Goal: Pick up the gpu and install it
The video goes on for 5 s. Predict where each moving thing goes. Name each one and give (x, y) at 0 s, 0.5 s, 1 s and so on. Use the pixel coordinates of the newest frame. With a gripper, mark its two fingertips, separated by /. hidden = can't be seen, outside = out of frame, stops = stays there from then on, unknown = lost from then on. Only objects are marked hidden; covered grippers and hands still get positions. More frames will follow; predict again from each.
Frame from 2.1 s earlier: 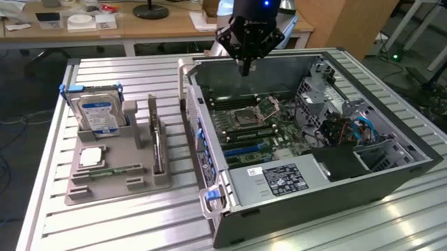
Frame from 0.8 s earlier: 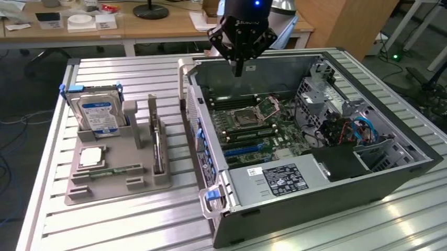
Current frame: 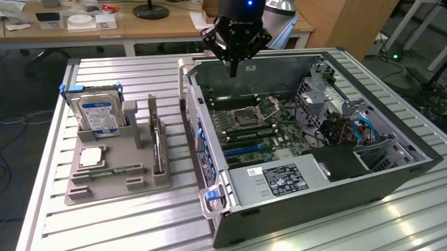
gripper: (231, 75)/(231, 75) (228, 76)/(227, 76) (224, 76)/(224, 76) (220, 77)/(220, 77) (216, 77)/(215, 77) (212, 77)/(212, 77) (208, 78)/(208, 78) (204, 78)/(204, 78) (200, 79)/(200, 79) (196, 79)/(196, 79) (192, 80)/(191, 80)

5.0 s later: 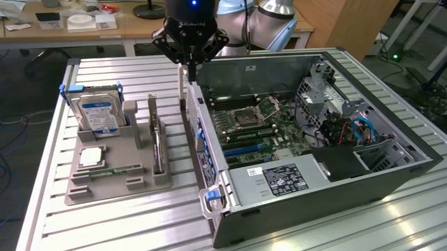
gripper: (192, 80)/(191, 80) (187, 80)/(187, 80) (182, 81)/(182, 81) (178, 81)/(178, 81) (173, 82)/(173, 82) (166, 82)/(165, 82) (161, 83)/(160, 83) (156, 83)/(156, 83) (150, 84)/(150, 84) (143, 85)/(143, 85) (141, 85)/(141, 85)

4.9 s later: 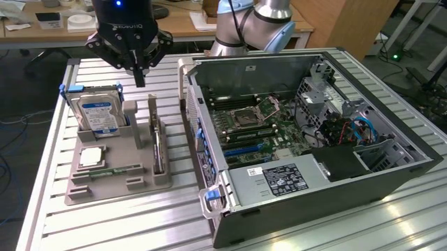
gripper: (141, 85)/(141, 85) (141, 85)/(141, 85) (141, 85)/(141, 85) (143, 85)/(139, 85) (150, 84)/(132, 85) (154, 83)/(126, 85) (156, 83)/(124, 85) (156, 84)/(125, 88) (156, 87)/(125, 90) (157, 90)/(126, 93) (157, 93)/(127, 96)

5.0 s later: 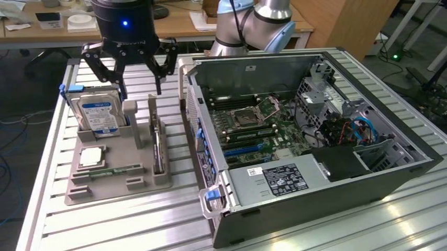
gripper: (157, 93)/(127, 96) (158, 95)/(127, 99) (160, 97)/(130, 100) (161, 98)/(132, 102) (163, 101)/(133, 105) (163, 104)/(134, 108) (164, 106)/(135, 110) (164, 108)/(135, 112) (164, 110)/(136, 114) (164, 111)/(136, 115) (165, 113)/(137, 118)

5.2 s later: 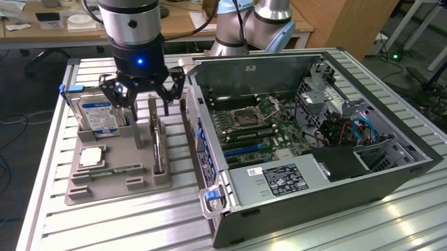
gripper: (165, 114)/(137, 118) (164, 115)/(137, 119) (163, 117)/(136, 121) (164, 119)/(136, 123) (164, 122)/(137, 127) (164, 125)/(138, 130) (164, 128)/(138, 132) (165, 131)/(139, 135) (165, 134)/(140, 138) (165, 136)/(140, 141) (166, 139)/(141, 143)

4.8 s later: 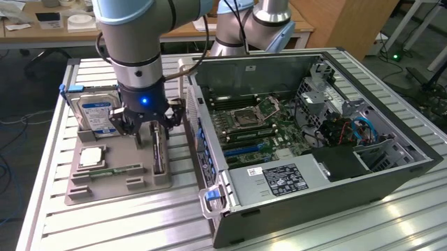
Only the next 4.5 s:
gripper: (166, 138)/(141, 142) (166, 139)/(141, 144) (166, 141)/(141, 146) (166, 144)/(142, 148) (167, 146)/(142, 150) stops

